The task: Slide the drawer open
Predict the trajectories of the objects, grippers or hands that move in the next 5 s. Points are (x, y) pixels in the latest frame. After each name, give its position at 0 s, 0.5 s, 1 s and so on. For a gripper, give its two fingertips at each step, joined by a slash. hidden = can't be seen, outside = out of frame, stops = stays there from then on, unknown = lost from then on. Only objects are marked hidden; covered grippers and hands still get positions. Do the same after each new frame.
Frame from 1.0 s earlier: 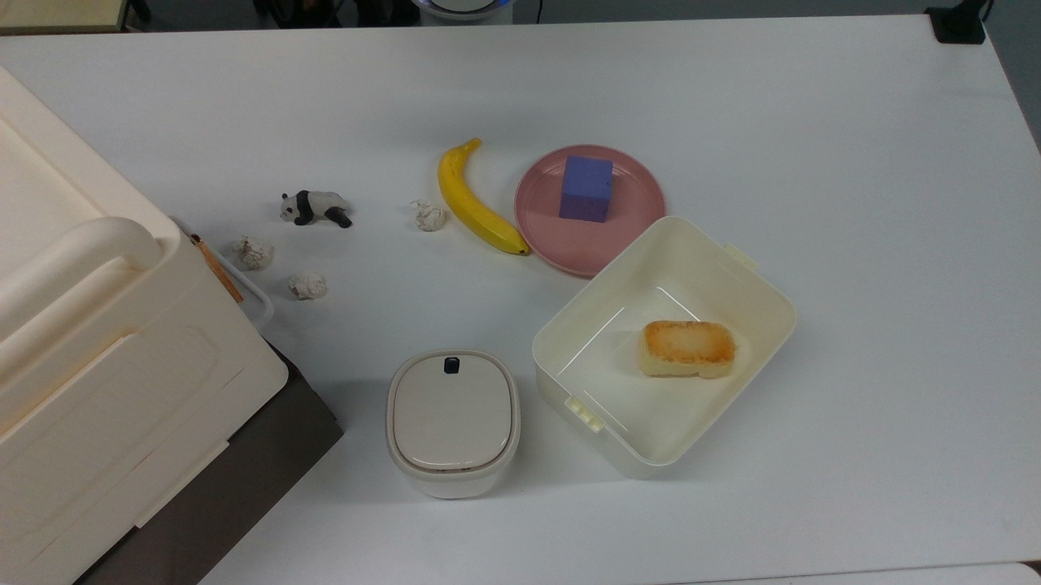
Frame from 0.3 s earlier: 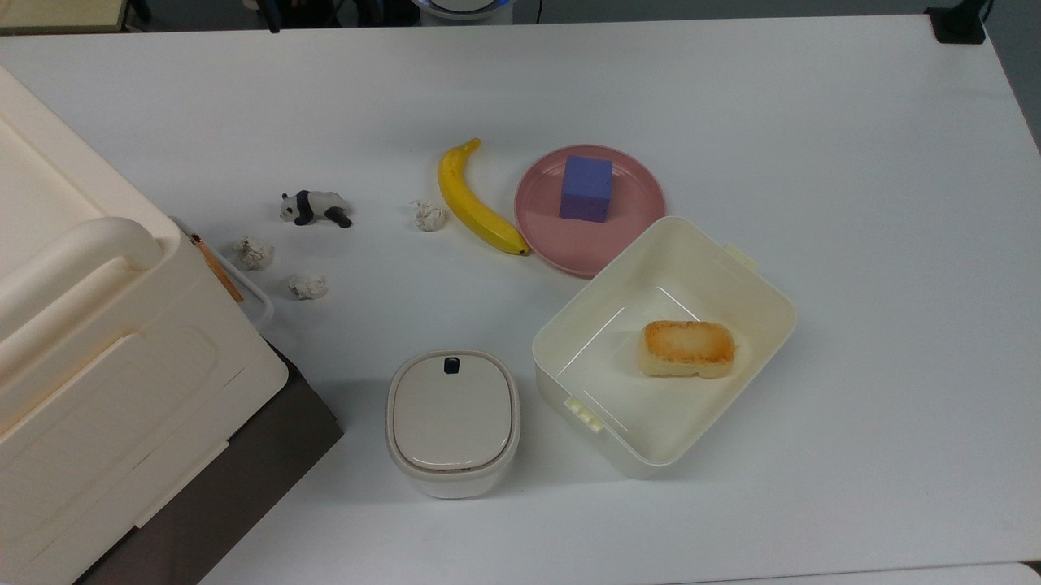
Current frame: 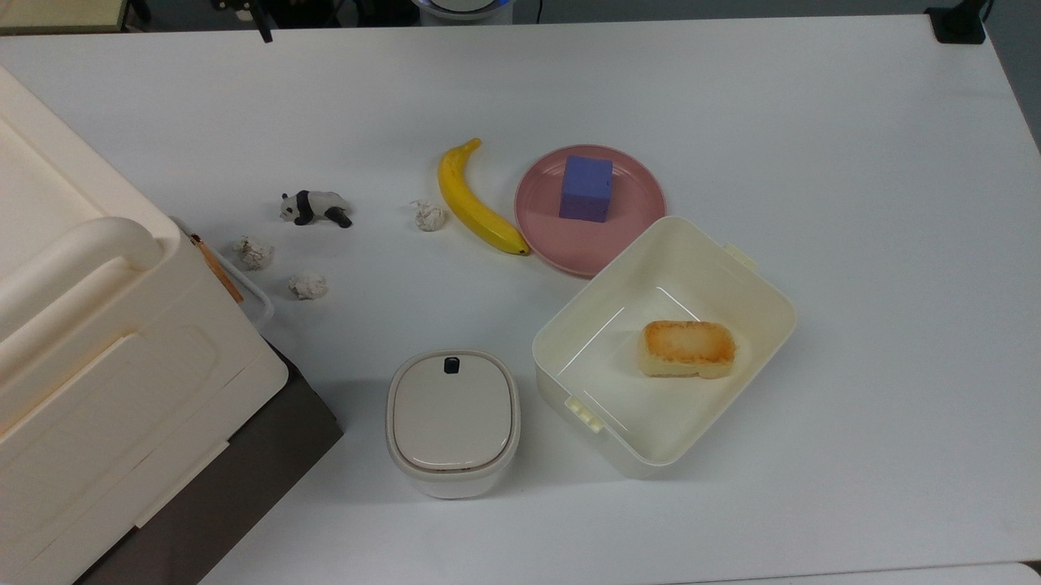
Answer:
wooden drawer with white handle: (114, 348) (114, 348) (114, 348) (114, 348) (114, 348) (115, 347) (127, 338) (153, 317) (160, 310) stops
gripper: (271, 37)/(363, 11) (223, 104)/(308, 69) (217, 165)/(295, 131) (220, 233)/(293, 200) (214, 274)/(285, 240) (231, 282)/(301, 250) (249, 284)/(323, 258) (286, 248)/(359, 222) (334, 180)/(404, 149) (330, 194)/(409, 174) (315, 241)/(394, 226)

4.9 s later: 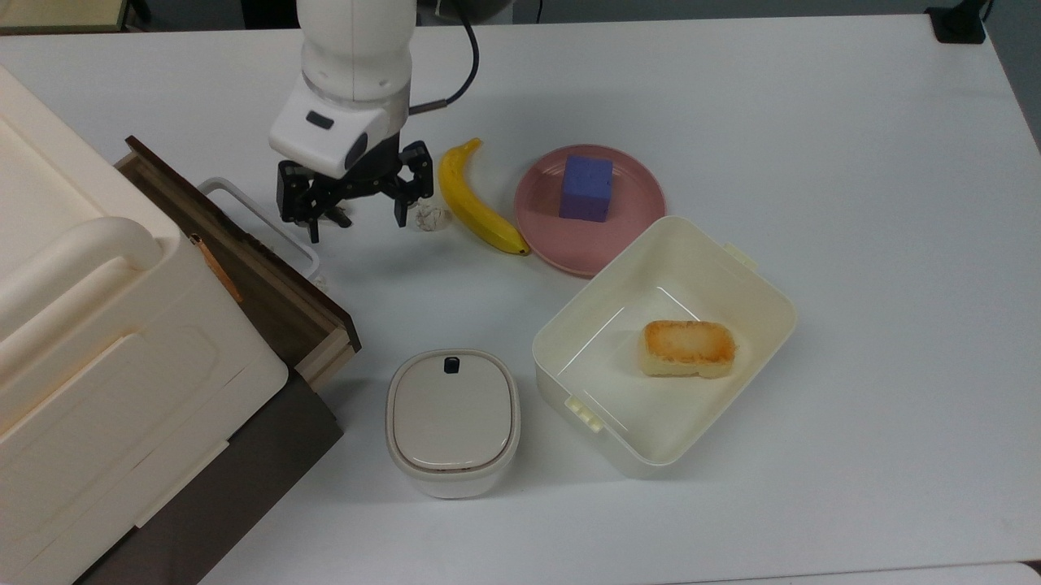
wooden drawer with white handle: (163, 307) (154, 316) (145, 323) (145, 323) (145, 323) (150, 319) (168, 305) (191, 289) (205, 280) stops
gripper: (318, 234)/(398, 220) (301, 263)/(379, 249) (274, 252)/(357, 241) (272, 245)/(354, 235) (252, 249)/(335, 240) (267, 258)/(346, 247) (285, 258)/(365, 252) (333, 225)/(410, 220) (342, 199)/(425, 197) (287, 78)/(373, 80) (246, 8)/(327, 14)

